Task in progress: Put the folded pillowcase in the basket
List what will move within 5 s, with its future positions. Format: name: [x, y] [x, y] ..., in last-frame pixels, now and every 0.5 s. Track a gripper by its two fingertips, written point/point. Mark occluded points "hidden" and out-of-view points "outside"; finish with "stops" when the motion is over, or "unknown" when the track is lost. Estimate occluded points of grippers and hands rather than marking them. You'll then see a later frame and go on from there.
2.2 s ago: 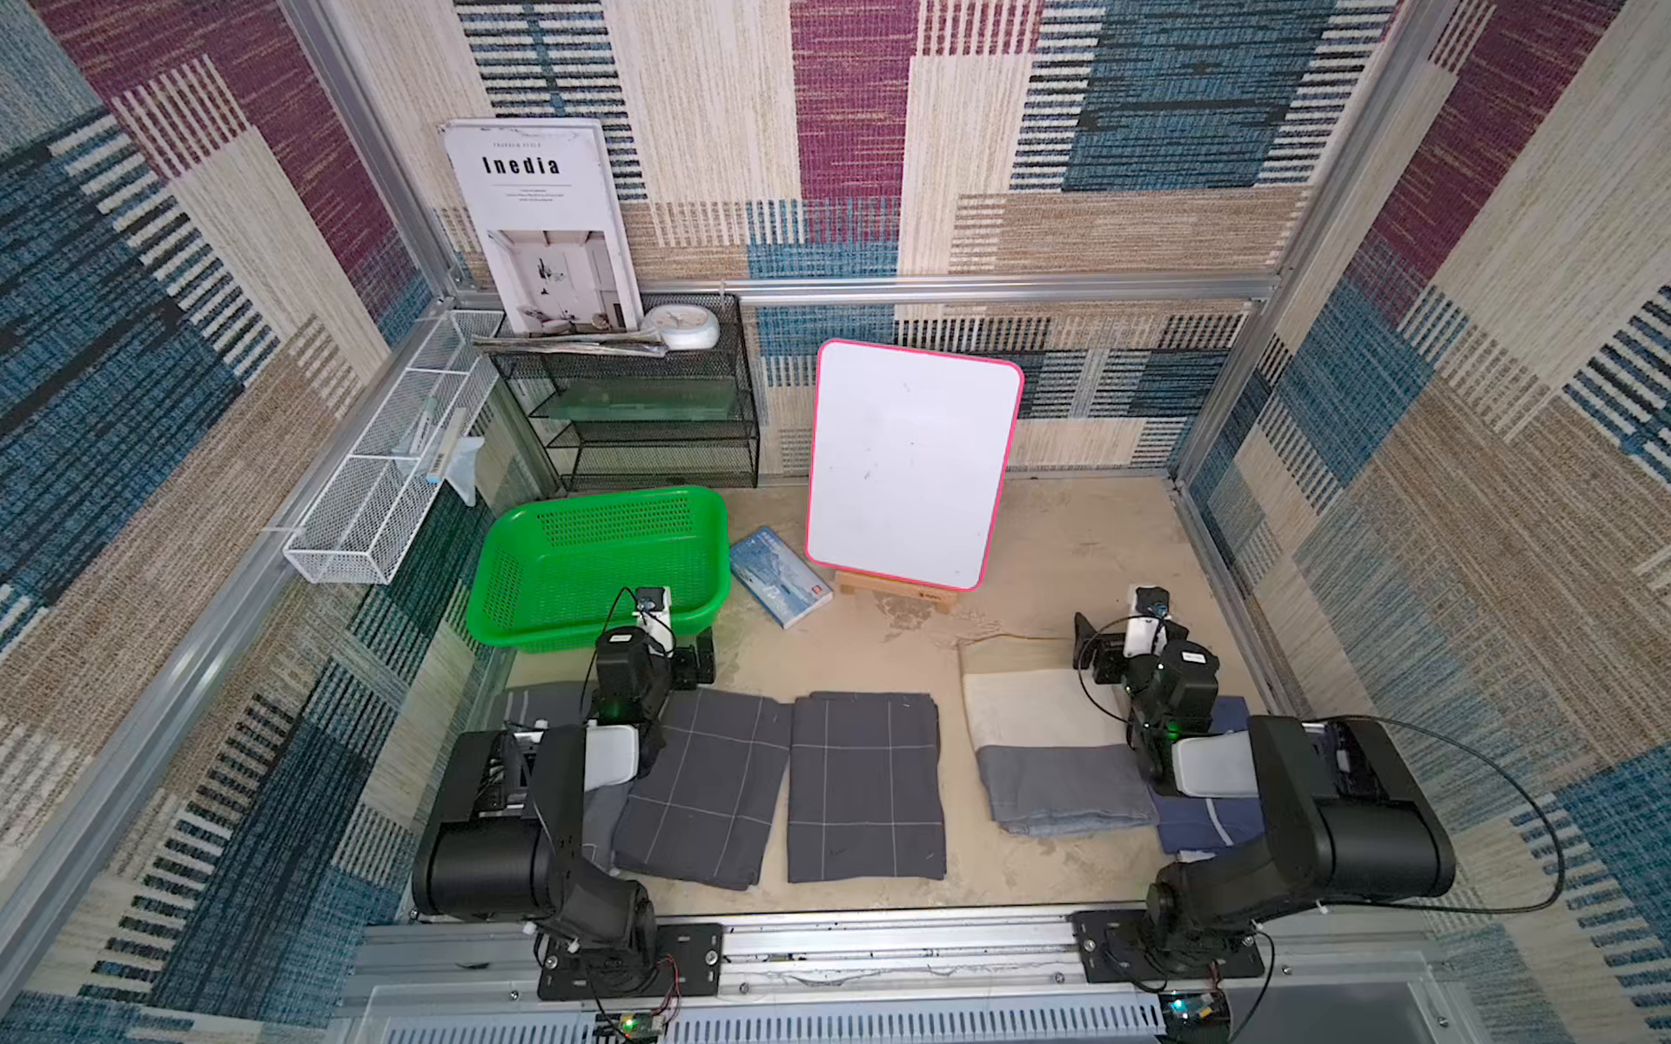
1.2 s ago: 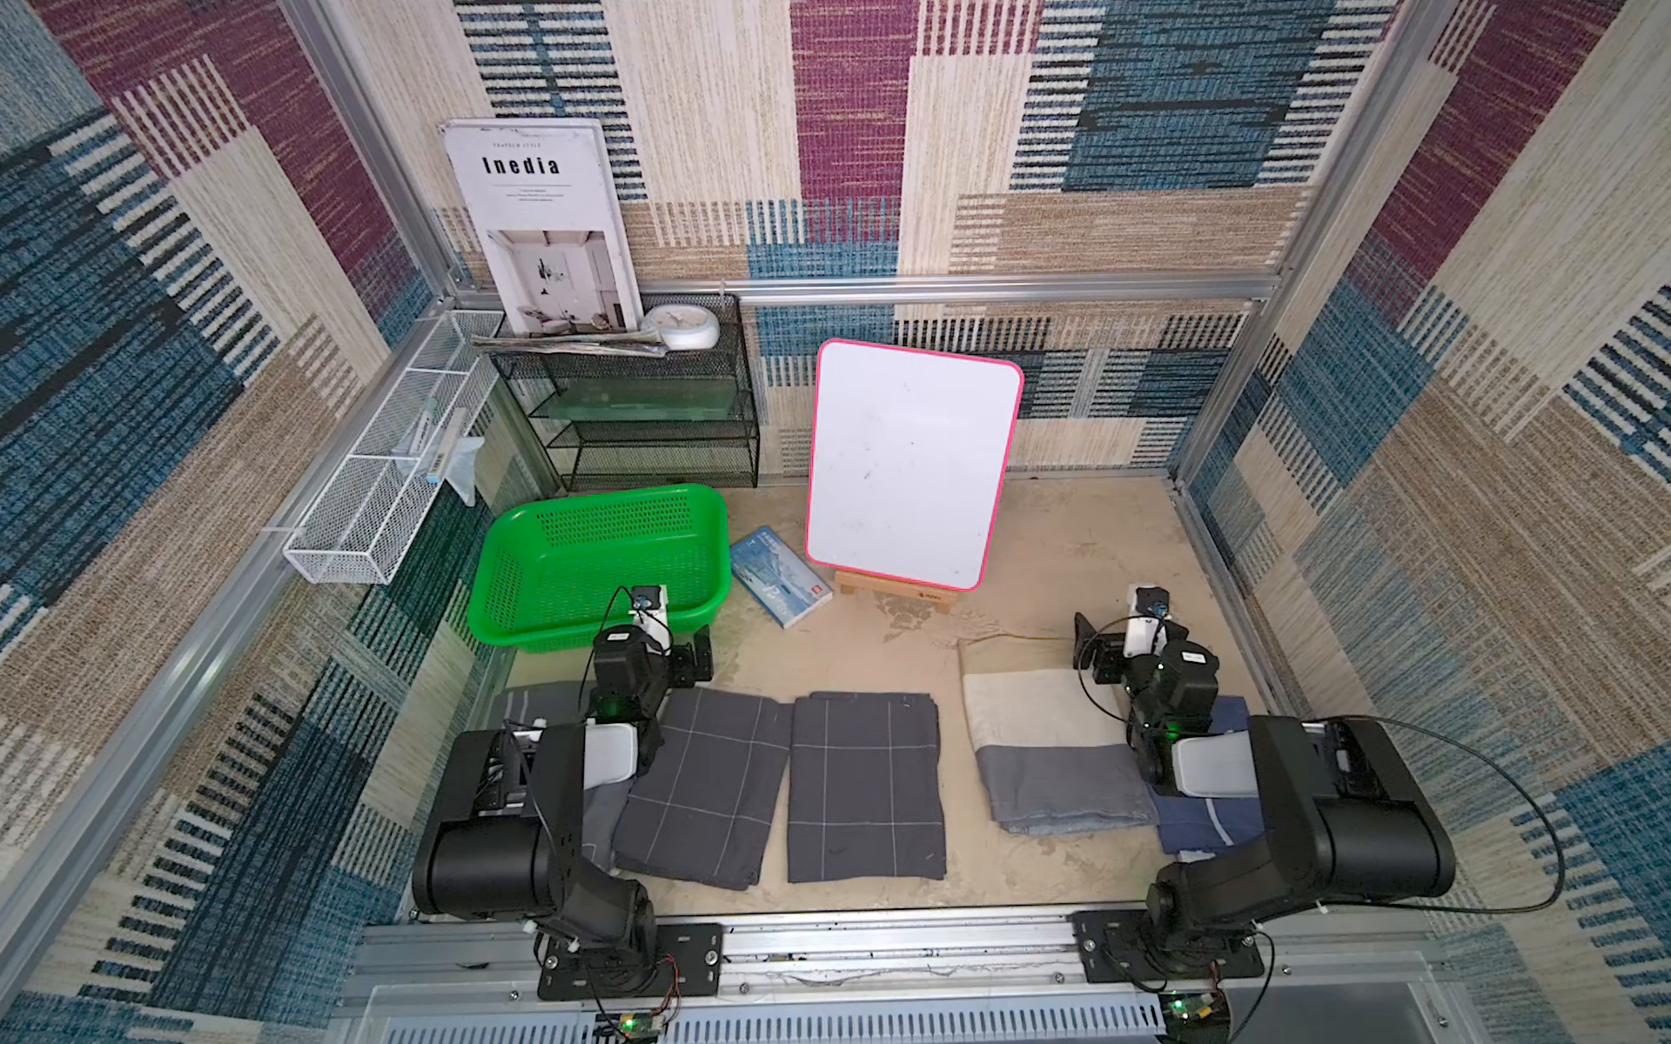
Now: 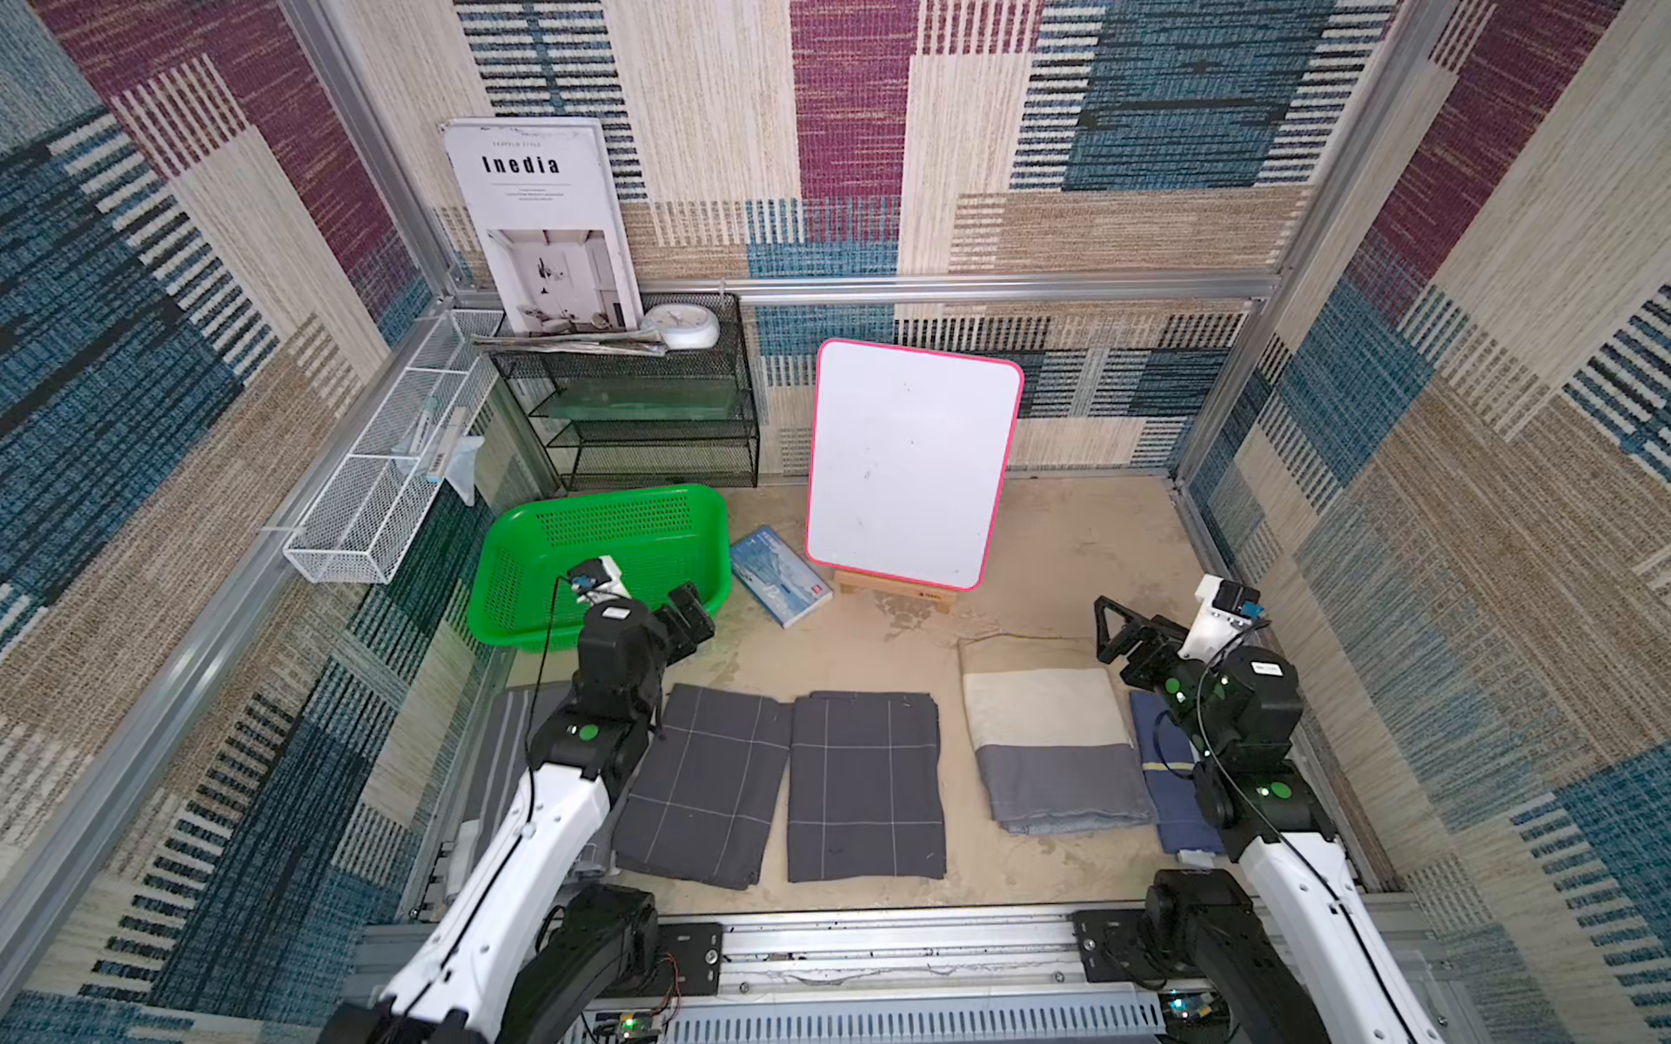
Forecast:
green plastic basket: [601, 564] [604, 566] [608, 569] [619, 578] [630, 586] stops
robot's left gripper: [628, 620]/[691, 587] [681, 577]/[741, 556] [734, 591]/[784, 577] [748, 616]/[799, 606] [733, 653]/[801, 640] [756, 765]/[813, 759] [785, 775]/[831, 770] [809, 790]/[846, 787] [812, 769]/[863, 765] [819, 681]/[875, 688] [827, 680]/[880, 696]
robot's right gripper: [1099, 600]/[1152, 618] [1065, 644]/[1116, 656] [1024, 671]/[1075, 678] [998, 670]/[1051, 672] [952, 691]/[1005, 692] [926, 748]/[974, 748] [917, 762]/[960, 762] [896, 752]/[931, 750] [878, 709]/[926, 701] [928, 773]/[977, 778] [921, 817]/[968, 829]

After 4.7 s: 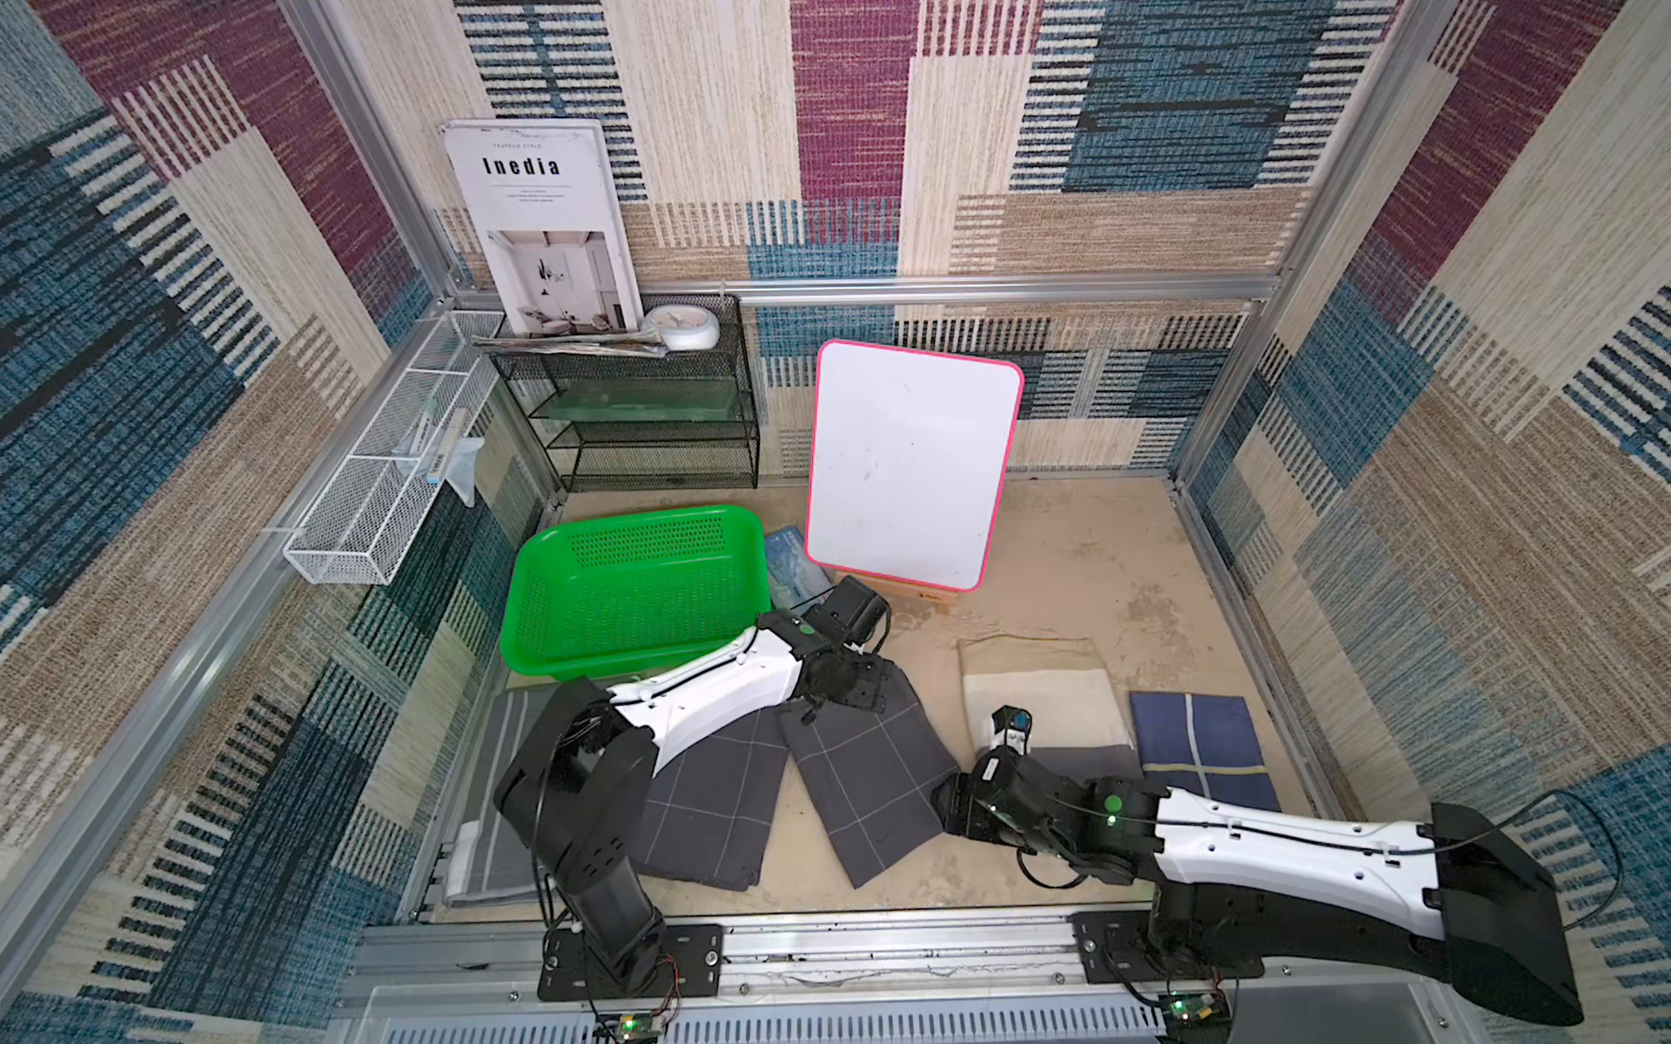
dark gray checked pillowcase: [872, 770] [869, 773] [867, 767] [862, 746] [833, 658] [723, 577] [672, 569] [664, 581] [661, 592] stops
robot's left gripper: [830, 678]/[883, 690] [824, 687]/[876, 703] [842, 700]/[862, 705] [850, 681]/[855, 682] [797, 611]/[803, 611] [670, 561]/[676, 560] [598, 568]/[603, 565] [601, 573]/[606, 571] [595, 588]/[603, 584] [571, 595]/[615, 569] [622, 612]/[678, 580]
robot's right gripper: [933, 796]/[980, 805] [917, 822]/[965, 836] [897, 803]/[937, 814] [924, 782]/[926, 782] [883, 678]/[889, 678] [750, 563]/[755, 562] [701, 557]/[705, 556] [703, 573]/[707, 572] [705, 583]/[711, 581] [683, 569]/[724, 561] [712, 567]/[758, 555]

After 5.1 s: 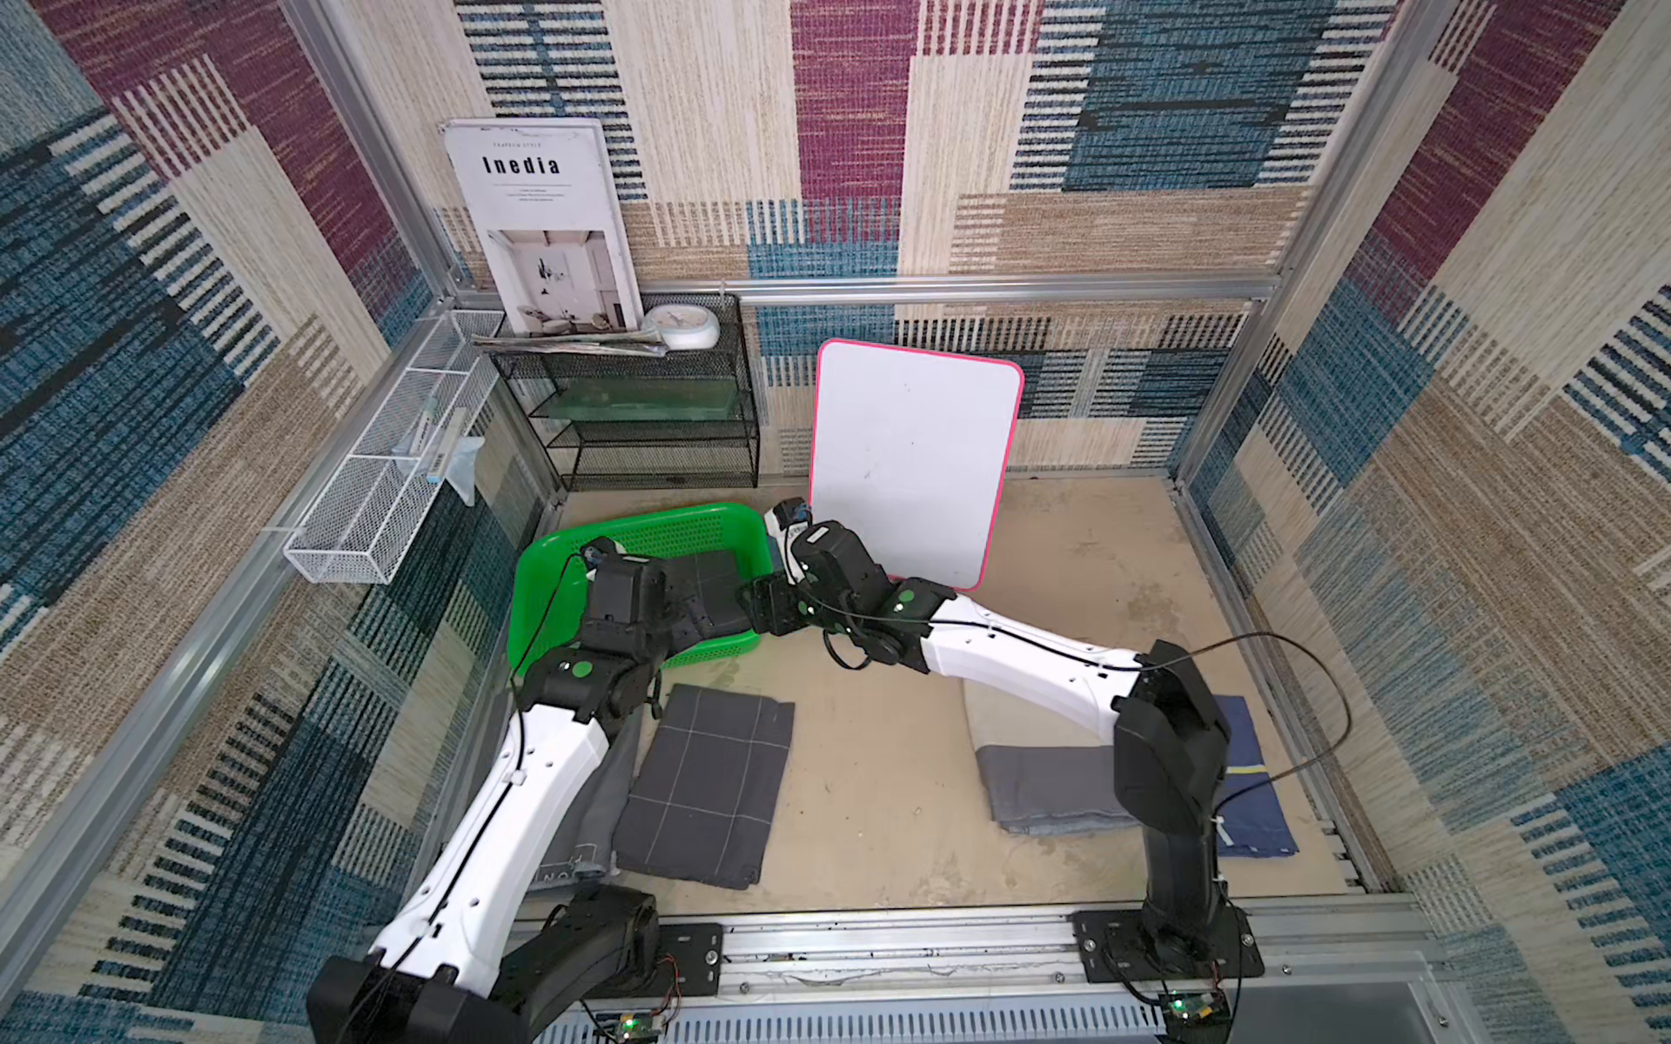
dark gray checked pillowcase: [702, 786] [702, 786] [702, 786] [702, 786] [755, 780] [778, 778] [778, 778] [800, 756] stops
robot's left gripper: [633, 630]/[691, 599] [646, 729]/[707, 696] [632, 717]/[702, 686] [601, 734]/[675, 699] [622, 736]/[693, 701] [660, 737]/[728, 708] [701, 757]/[764, 729] [730, 755]/[792, 736] [727, 742]/[789, 729] [722, 769]/[779, 753] [701, 774]/[768, 757]
robot's right gripper: [735, 595]/[781, 581] [801, 739]/[848, 718] [743, 794]/[795, 762] [736, 813]/[787, 777] [811, 783]/[865, 758] [815, 789]/[868, 760] [811, 825]/[861, 789] [863, 778]/[918, 756] [839, 797]/[891, 769] [854, 787]/[908, 761] [860, 756]/[914, 737]

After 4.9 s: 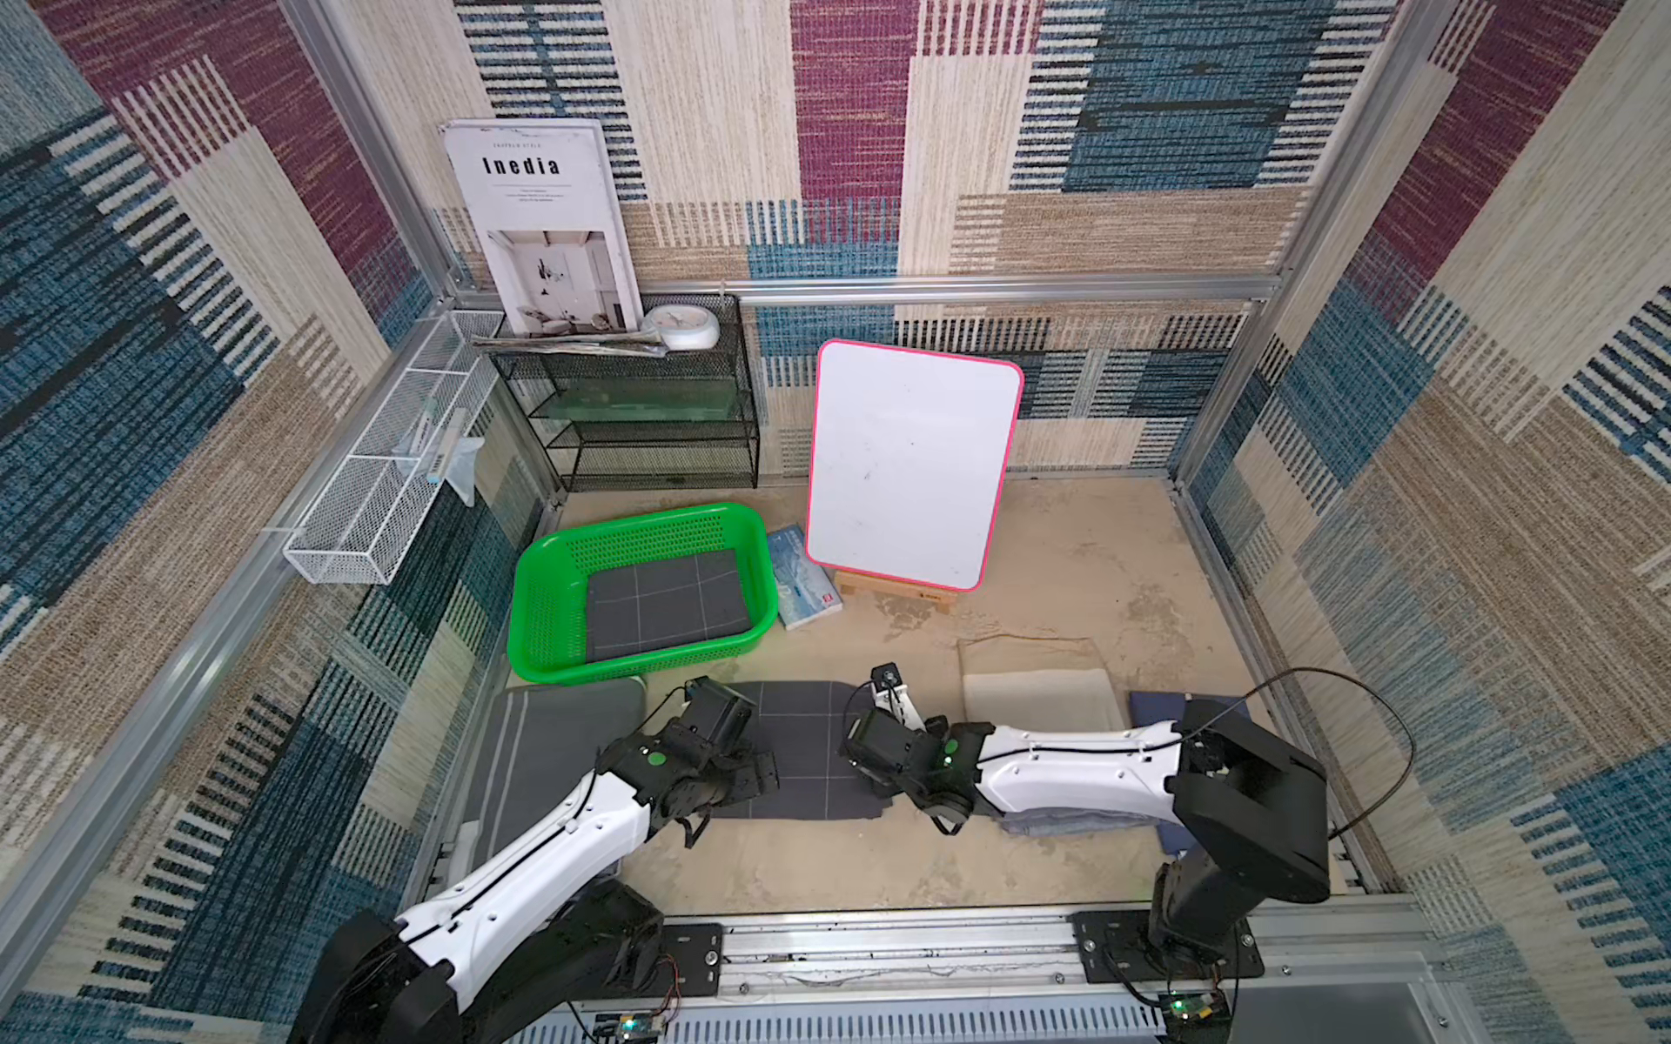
dark gray checked pillowcase: [796, 749] [796, 749] [804, 757] [804, 759] [804, 758] [798, 761] [762, 694] [713, 624] [674, 587] stops
robot's left gripper: [705, 784]/[770, 766] [713, 758]/[771, 748] [707, 790]/[774, 774] [699, 781]/[759, 757] [721, 764]/[758, 750] [739, 757]/[744, 755] [712, 695]/[718, 693] [665, 603]/[670, 601] [611, 576]/[616, 573] stops
robot's right gripper: [865, 753]/[919, 735] [855, 789]/[909, 767] [861, 767]/[914, 748] [849, 743]/[899, 727] [850, 742]/[880, 733] [855, 753]/[857, 752] [826, 699]/[832, 697] [750, 616]/[757, 613] [695, 576]/[702, 573] stops

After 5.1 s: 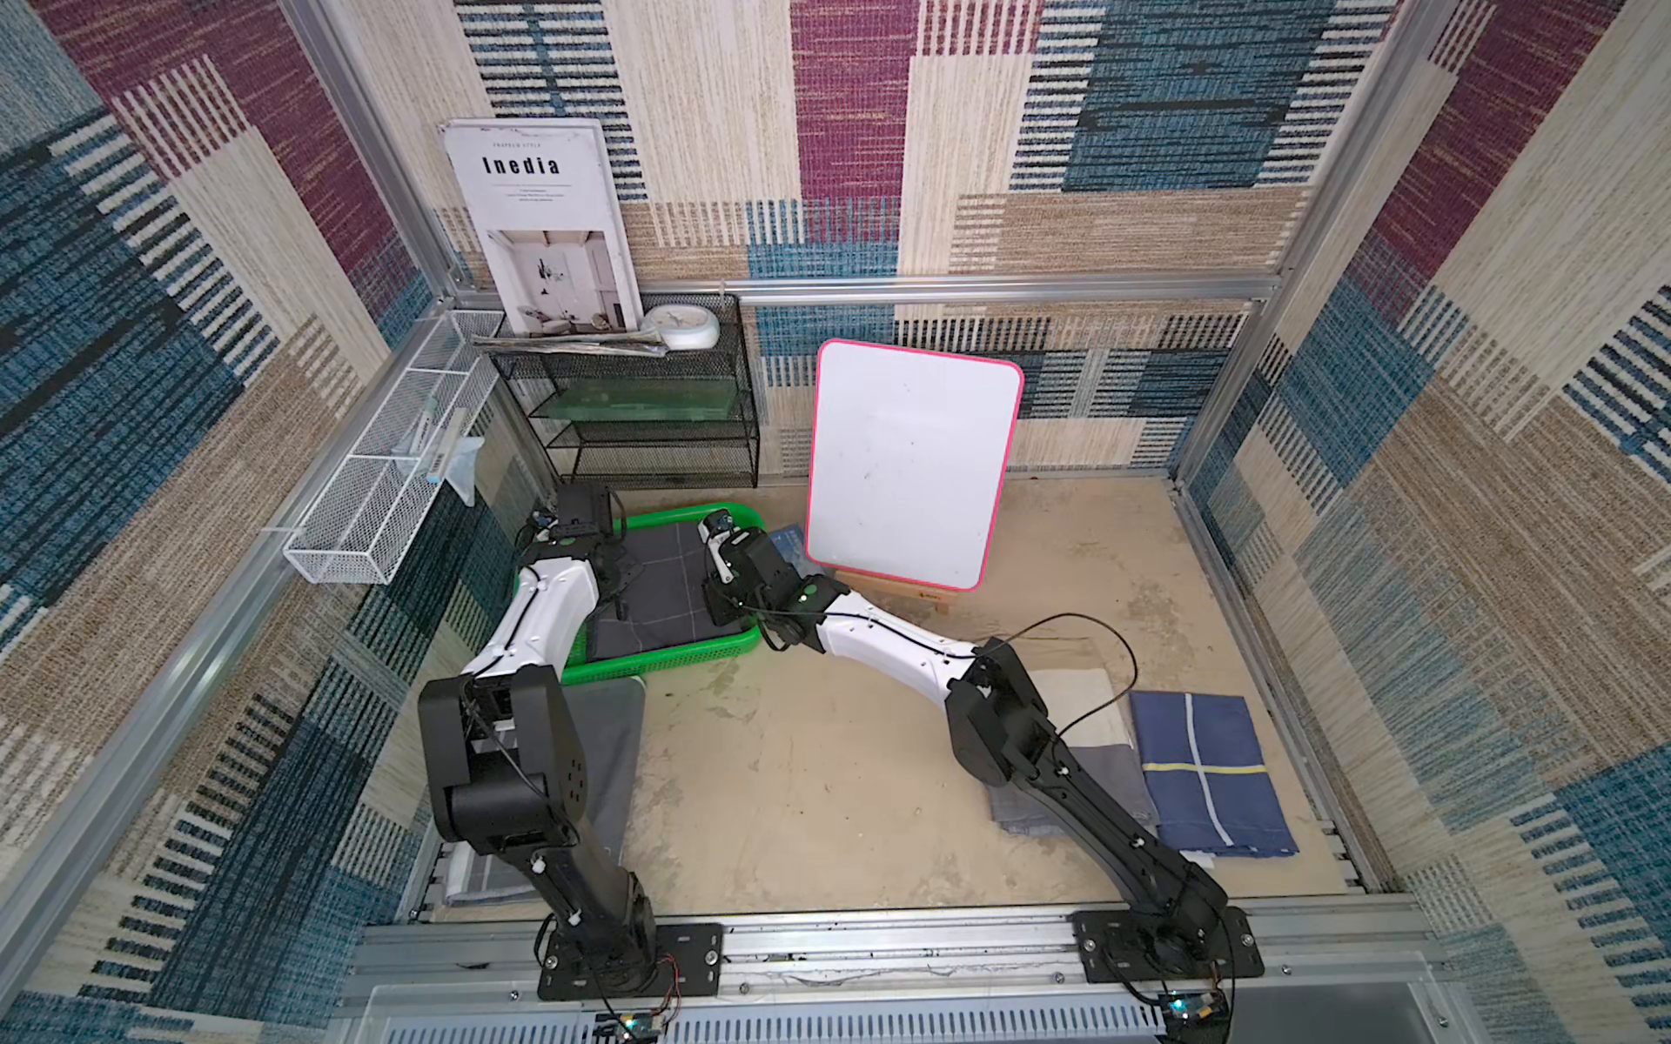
beige and gray striped pillowcase: [1052, 736] [1052, 736] [1052, 736] [1052, 736] [1052, 736] [1052, 736] [1008, 728] [957, 730] [912, 726] [881, 735] [872, 744]
robot's left gripper: [603, 586]/[607, 582] [585, 593]/[625, 557] [619, 581]/[671, 542] [704, 638]/[773, 613] [718, 748]/[789, 736] [685, 737]/[761, 722] [662, 747]/[739, 733] [671, 738]/[747, 725] [706, 749]/[780, 738] [685, 758]/[757, 740] [747, 746]/[813, 739]
robot's right gripper: [705, 582]/[710, 580] [691, 578]/[729, 563] [744, 576]/[786, 561] [871, 641]/[919, 634] [962, 704]/[1019, 706] [970, 680]/[1025, 688] [903, 692]/[952, 694] [855, 723]/[906, 716] [877, 706]/[927, 701] [825, 729]/[871, 717] [915, 738]/[967, 735]

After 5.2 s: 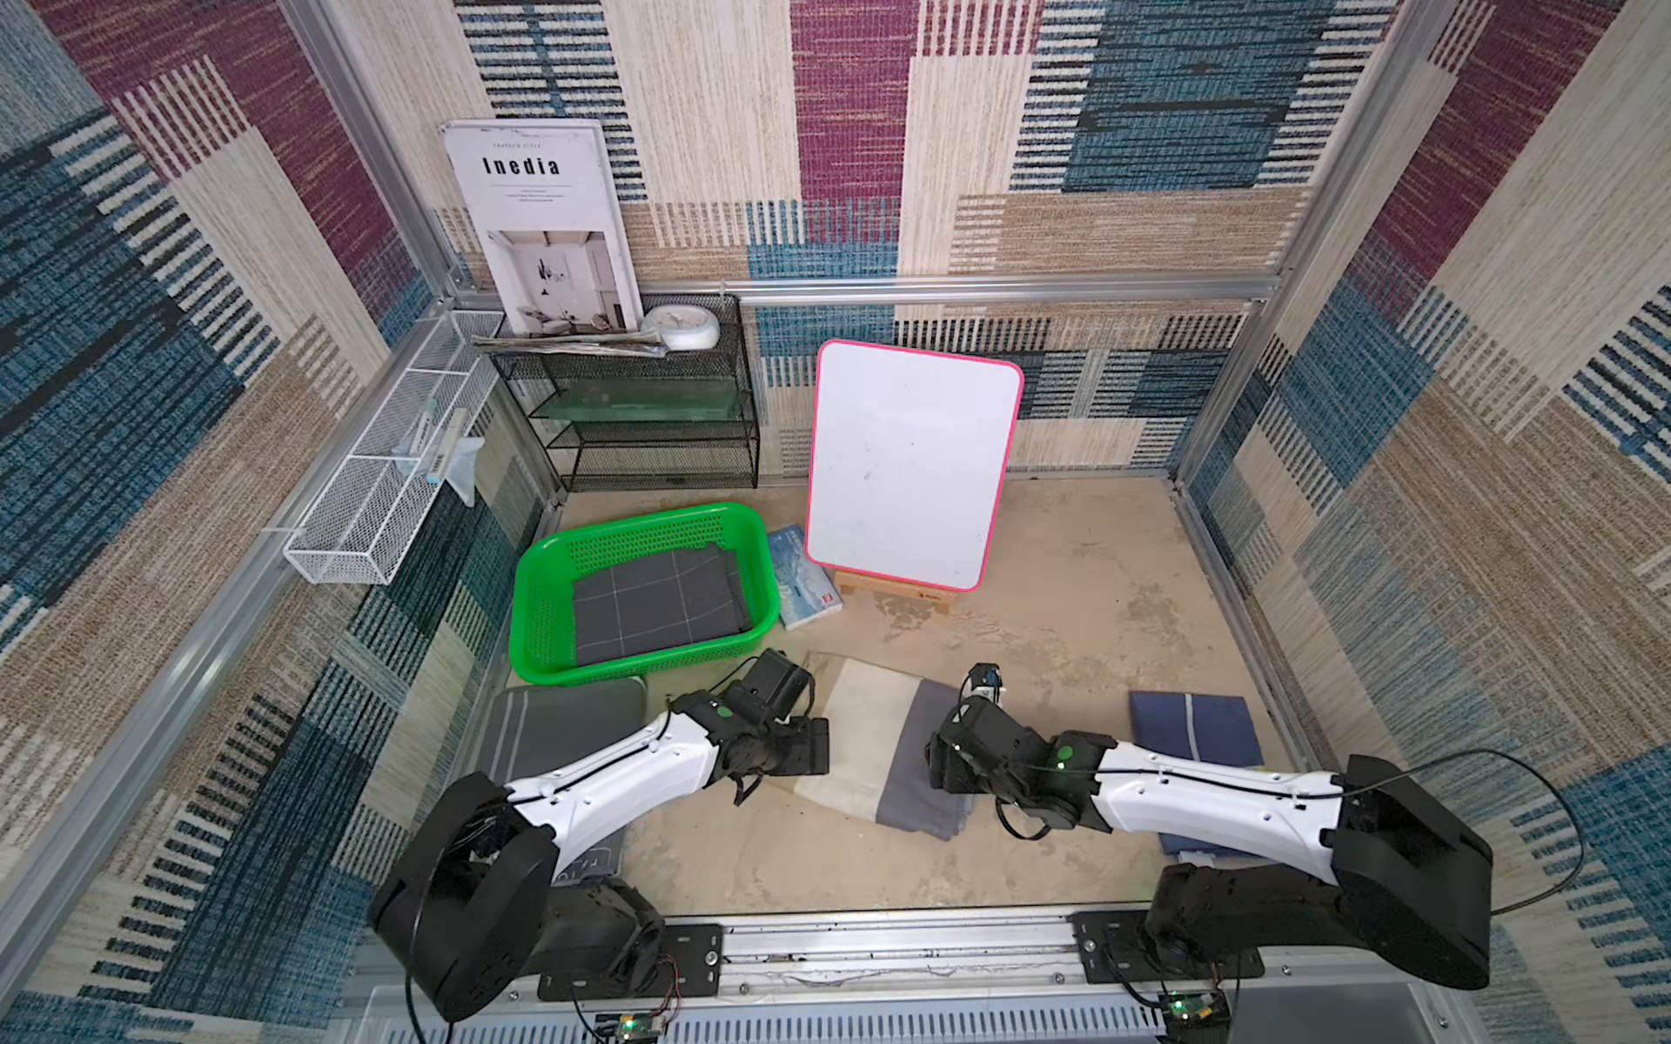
beige and gray striped pillowcase: [872, 744] [863, 741] [856, 739] [854, 742] [853, 744] [851, 746] [851, 746] [846, 754] [833, 736] [778, 629] [674, 572]
robot's left gripper: [765, 754]/[826, 751] [753, 796]/[798, 792] [723, 756]/[782, 746] [741, 756]/[787, 748] [750, 803]/[790, 794] [716, 765]/[778, 750] [744, 755]/[787, 746] [760, 761]/[776, 757] [751, 737]/[755, 736] [699, 631]/[703, 629] [608, 583]/[612, 581]
robot's right gripper: [927, 751]/[978, 752] [907, 738]/[953, 738] [920, 724]/[968, 725] [916, 751]/[963, 752] [923, 732]/[968, 733] [926, 735]/[968, 737] [913, 738]/[944, 739] [915, 746]/[923, 746] [906, 723]/[912, 723] [843, 623]/[849, 623] [734, 551]/[740, 550]

